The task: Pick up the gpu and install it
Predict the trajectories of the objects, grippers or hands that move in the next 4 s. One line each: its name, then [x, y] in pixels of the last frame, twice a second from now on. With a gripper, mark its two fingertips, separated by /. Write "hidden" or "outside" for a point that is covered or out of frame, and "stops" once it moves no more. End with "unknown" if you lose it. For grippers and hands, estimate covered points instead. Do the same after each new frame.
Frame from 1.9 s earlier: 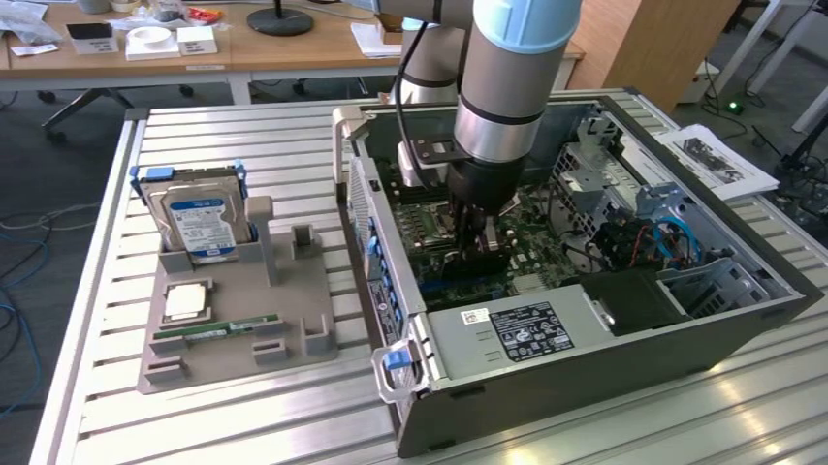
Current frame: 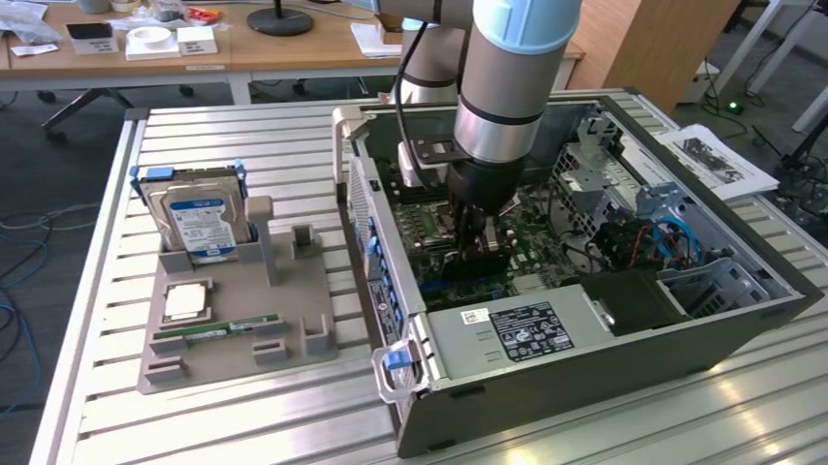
gripper: [459, 255]/[462, 266] [459, 255]/[462, 266] [457, 250]/[464, 270] [457, 248]/[465, 270] [459, 242]/[467, 264] [461, 233]/[469, 256] [464, 223]/[472, 246] [466, 215]/[475, 238] [468, 208]/[477, 231]

